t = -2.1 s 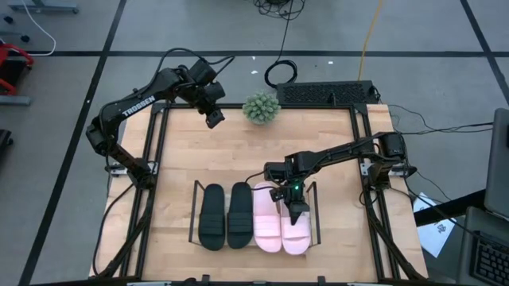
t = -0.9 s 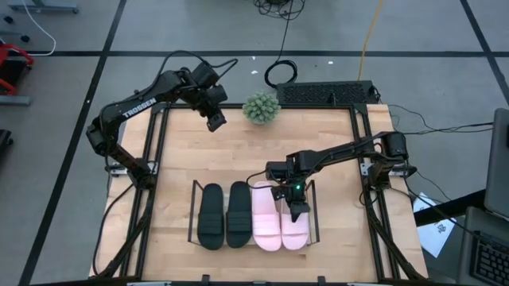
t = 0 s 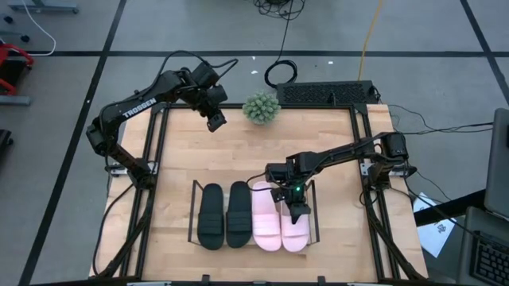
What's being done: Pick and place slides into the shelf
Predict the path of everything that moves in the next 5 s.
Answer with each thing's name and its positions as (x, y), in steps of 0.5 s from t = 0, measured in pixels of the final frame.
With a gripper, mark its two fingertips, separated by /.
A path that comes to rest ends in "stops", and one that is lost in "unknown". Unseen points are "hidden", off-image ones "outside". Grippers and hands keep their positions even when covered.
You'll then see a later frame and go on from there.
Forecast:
robot's left gripper: (224, 119)/(225, 123) (224, 119)/(225, 123) (224, 119)/(225, 123) (223, 117)/(225, 121) (212, 104)/(215, 107) (200, 90)/(202, 91) (163, 89)/(163, 93) (125, 132)/(126, 136) (145, 166)/(146, 170) (147, 146)/(147, 150) (130, 124)/(129, 129)
robot's right gripper: (293, 224)/(293, 224) (292, 222)/(291, 220) (291, 222)/(290, 217) (288, 214)/(287, 210) (279, 198)/(279, 195) (278, 152)/(279, 148) (319, 104)/(320, 98) (336, 119)/(335, 113) (331, 125)/(331, 119) (338, 133)/(337, 127) (341, 133)/(340, 127)

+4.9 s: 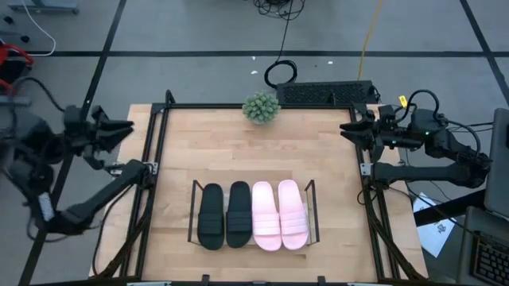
robot's left gripper: (137, 124)/(136, 129) (75, 133)/(75, 137) (103, 137)/(102, 142) (167, 144)/(165, 147) (180, 146)/(177, 150) (190, 159)/(188, 163) (192, 163)/(191, 167) (188, 160)/(187, 165) (195, 165)/(194, 170) (196, 165)/(195, 169) (200, 168)/(199, 173)
robot's right gripper: (340, 133)/(339, 128) (344, 124)/(345, 118) (344, 123)/(345, 117) (331, 140)/(331, 134) (338, 137)/(338, 131) (330, 141)/(330, 135) (321, 153)/(321, 147) (327, 155)/(327, 149) (323, 157)/(324, 151) (319, 160)/(319, 153) (319, 160)/(319, 154)

